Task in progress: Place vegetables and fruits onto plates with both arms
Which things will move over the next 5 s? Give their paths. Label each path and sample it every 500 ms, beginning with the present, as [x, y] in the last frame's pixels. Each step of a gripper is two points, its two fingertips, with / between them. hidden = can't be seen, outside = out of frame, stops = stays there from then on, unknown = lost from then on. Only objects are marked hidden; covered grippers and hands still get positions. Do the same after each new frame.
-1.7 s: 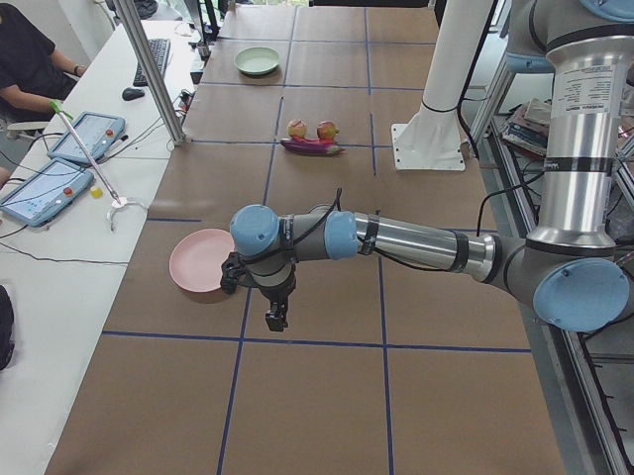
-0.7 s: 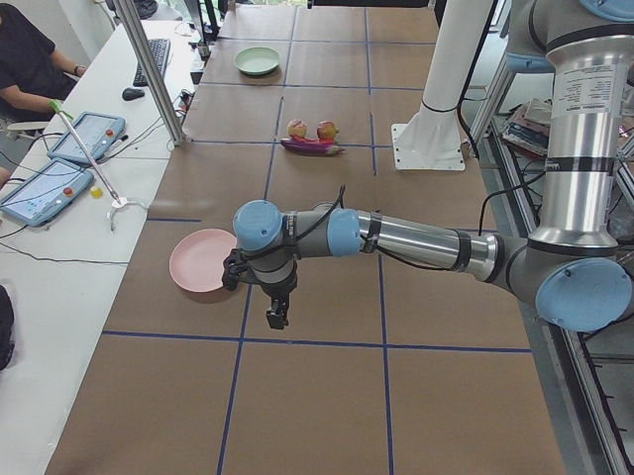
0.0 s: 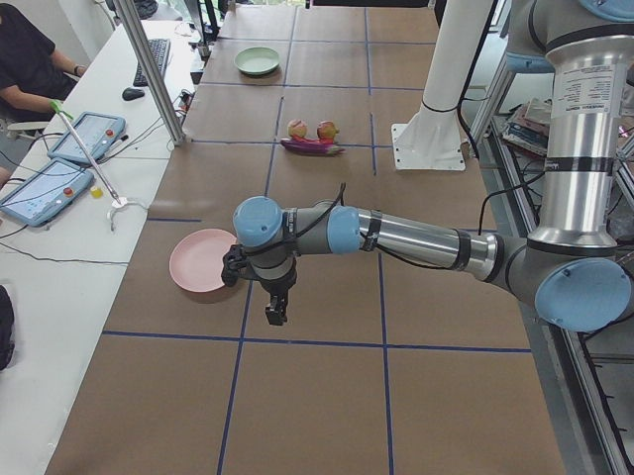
red-yellow pomegranate: [327, 131] [327, 131] [327, 131] [327, 131] [327, 131] [327, 131] [327, 131] [319, 112] [303, 77] [288, 41] [271, 38]
robot's left gripper: [283, 320]/[291, 285] [282, 314]/[290, 280] [280, 313]/[289, 279] [281, 313]/[290, 279] [282, 315]/[291, 281] [282, 316]/[291, 282] [282, 315]/[291, 281] [282, 313]/[291, 279] [273, 294]/[284, 261] [266, 251]/[281, 224] [282, 189]/[293, 167]
robot's right gripper: [310, 14]/[311, 8] [307, 33]/[308, 27] [305, 70]/[309, 64] [317, 108]/[322, 97] [320, 129]/[324, 116] [324, 136]/[327, 122] [326, 139]/[329, 125] [326, 137]/[329, 126] [321, 90]/[324, 79] [290, 50]/[291, 39] [266, 41]/[266, 32]

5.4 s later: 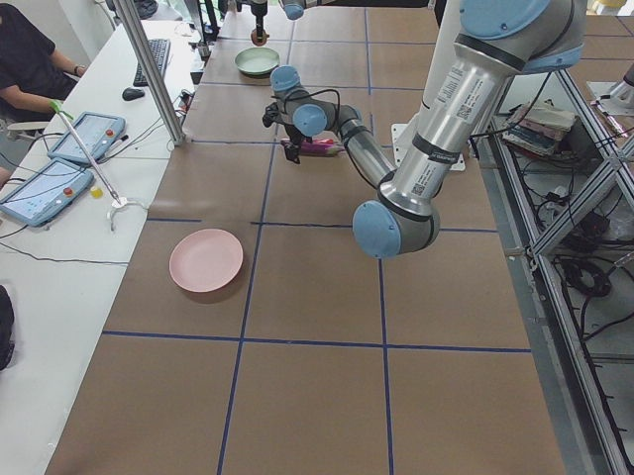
red-yellow pomegranate: [259, 37] [262, 44] [266, 51] [268, 55] stops
purple eggplant: [311, 147] [311, 147] [311, 147] [308, 146] [302, 144] [273, 157] [239, 201] [205, 259] [205, 266] stops
robot's left gripper: [298, 163]/[310, 145] [307, 156]/[316, 140] [313, 156]/[320, 141] [318, 156]/[322, 147] [315, 154]/[317, 149] [279, 165]/[280, 160] [225, 233]/[226, 227] [216, 266]/[217, 256] [213, 263]/[216, 247] [213, 261]/[217, 239] [213, 260]/[217, 237]
robot's right gripper: [263, 46]/[263, 37] [267, 55]/[266, 46] [267, 56]/[266, 45] [267, 56]/[266, 44] [265, 55]/[265, 43] [263, 57]/[267, 49] [280, 81]/[287, 75] [292, 96]/[299, 89] [292, 114]/[302, 106] [290, 126]/[304, 119] [295, 130]/[307, 121]

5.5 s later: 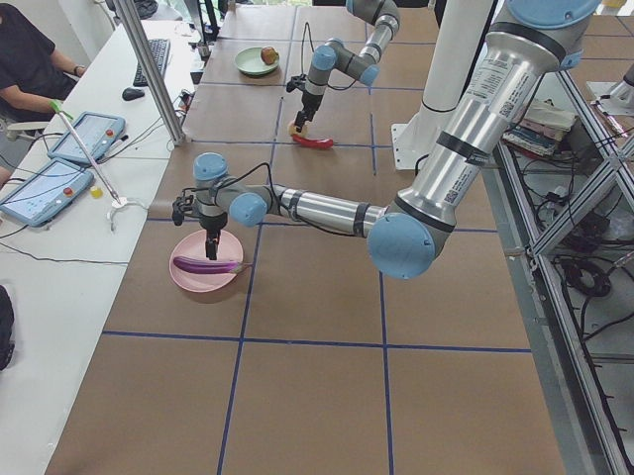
yellow-pink peach: [296, 129] [296, 127] [295, 126] [292, 120] [274, 92] [255, 64] [249, 56] stops
red chili pepper: [313, 142] [313, 142] [313, 142] [313, 142] [313, 142] [313, 142] [313, 142] [313, 142] [291, 155] [259, 174] [226, 193]
robot's left gripper: [213, 259]/[217, 237] [213, 258]/[217, 236] [213, 255]/[217, 232] [225, 239]/[227, 217] [271, 186]/[275, 165] [292, 161]/[299, 143] [301, 153]/[306, 136] [309, 153]/[313, 141] [311, 150]/[313, 145] [288, 148]/[288, 143] [231, 190]/[232, 185]
robot's right gripper: [299, 134]/[309, 124] [297, 134]/[306, 124] [297, 135]/[306, 125] [292, 129]/[298, 121] [265, 93]/[270, 85] [252, 66]/[256, 56] [251, 63]/[255, 53] [250, 65]/[257, 51] [249, 65]/[256, 52] [247, 63]/[254, 51] [261, 51]/[267, 43]

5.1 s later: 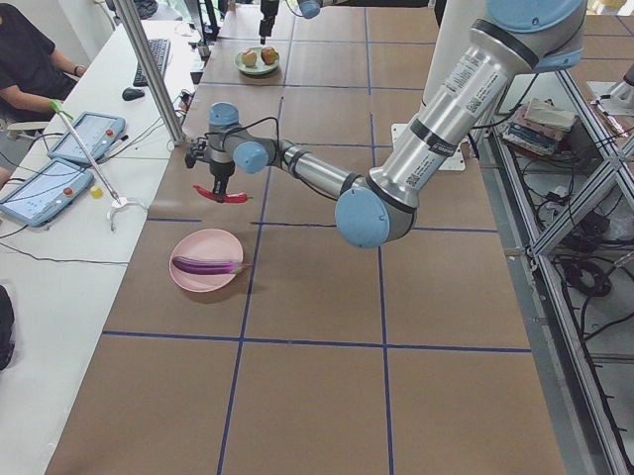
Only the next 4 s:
red chili pepper: [221, 196] [216, 226] [212, 247] hidden hidden hidden hidden hidden [212, 247]
robot's left gripper: [223, 199]/[225, 194] [206, 246]/[209, 241] [204, 249]/[212, 232] [198, 260]/[209, 235] [220, 291]/[230, 261] [220, 316]/[233, 285] [250, 321]/[259, 288] [290, 336]/[296, 300] [304, 339]/[308, 303]
robot's right gripper: [264, 49]/[270, 42] [270, 46]/[276, 39] [273, 41]/[278, 36] [282, 21]/[287, 16] [297, 8]/[299, 2] [302, 6]/outside [309, 11]/[309, 4] [313, 10]/[313, 3] [316, 10]/[316, 3]

